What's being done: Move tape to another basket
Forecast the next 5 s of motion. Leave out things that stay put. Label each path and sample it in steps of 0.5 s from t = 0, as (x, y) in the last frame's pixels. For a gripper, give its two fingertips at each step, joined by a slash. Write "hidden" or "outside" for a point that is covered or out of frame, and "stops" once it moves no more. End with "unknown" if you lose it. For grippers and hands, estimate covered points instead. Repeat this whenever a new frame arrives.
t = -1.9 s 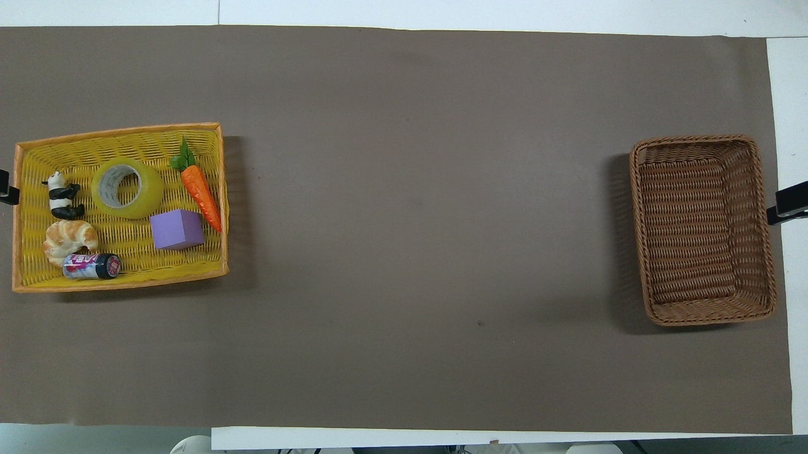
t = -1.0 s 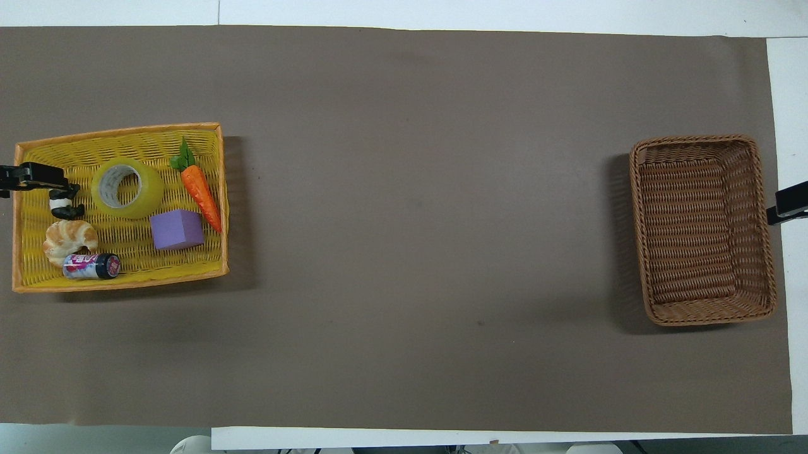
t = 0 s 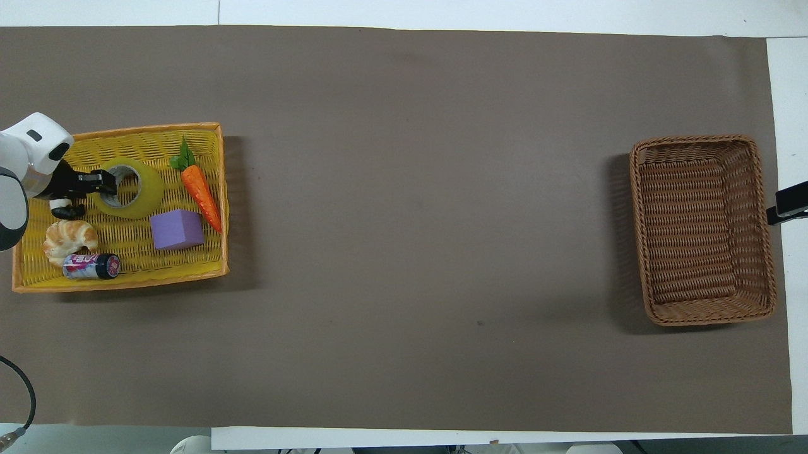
yellow tape roll: (128, 188) (123, 187) (109, 169) (161, 132) (262, 147) (310, 154) (308, 152) (304, 154) (308, 165) (309, 174) (306, 177)
robot's left gripper: (109, 188)/(79, 192) (107, 191)/(97, 192) (88, 171)/(77, 173) (182, 145)/(170, 149) (288, 170)/(276, 175) (287, 167)/(274, 172) (291, 168)/(279, 173) (286, 170)/(274, 175) (289, 179)/(277, 185) (290, 189)/(278, 194) (286, 191)/(274, 197)
robot's right gripper: outside/(773, 217) outside/(773, 217) outside/(773, 217) outside/(773, 217) (776, 213)/(721, 212) (601, 183)/(572, 179) (438, 167)/(416, 146) (380, 175)/(354, 152) (353, 183)/(324, 161) (346, 179)/(322, 159) (336, 179)/(319, 166)

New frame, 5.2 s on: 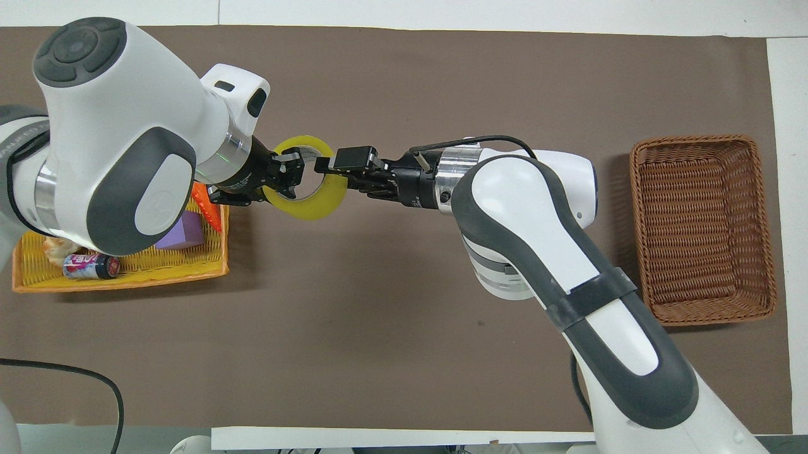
yellow tape roll: (304, 178) (302, 183) (370, 169) (548, 168) (695, 222) (698, 241) (687, 245) stops
robot's left gripper: (288, 191)/(274, 198) (251, 170)/(192, 195) (17, 150)/outside outside outside outside (3, 173)/outside (0, 168)/outside (1, 205)/outside (20, 205)/outside (18, 193)/outside
robot's right gripper: (335, 179)/(319, 166) (332, 183)/(315, 170) (387, 166)/(371, 155) (580, 160)/(572, 152) (727, 219)/(723, 218) (710, 231)/(706, 232) (703, 235)/(699, 238) (740, 208)/(718, 223) (792, 200)/(741, 213) outside/(776, 210) outside/(760, 198)

